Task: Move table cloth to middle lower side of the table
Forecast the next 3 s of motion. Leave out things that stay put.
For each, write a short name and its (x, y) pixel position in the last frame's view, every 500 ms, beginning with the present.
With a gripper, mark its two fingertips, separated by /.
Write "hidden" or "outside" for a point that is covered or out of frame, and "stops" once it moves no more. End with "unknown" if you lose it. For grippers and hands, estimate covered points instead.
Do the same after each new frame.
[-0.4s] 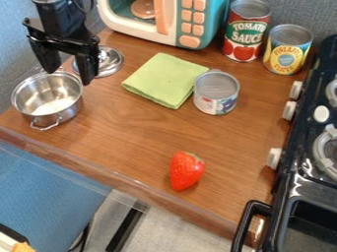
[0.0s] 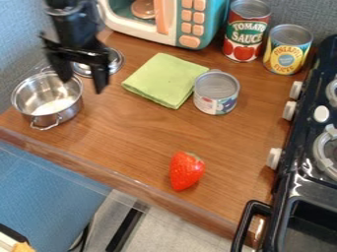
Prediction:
green folded cloth: (165, 80) (166, 79) (166, 78) (162, 84) (148, 102) (128, 122) (107, 143)
black robot gripper: (66, 82)/(99, 94) (111, 78)/(141, 88) (156, 73)/(184, 83) (152, 78)/(180, 88) (137, 93)/(166, 105) (116, 114)/(147, 126) (95, 134)/(127, 148)

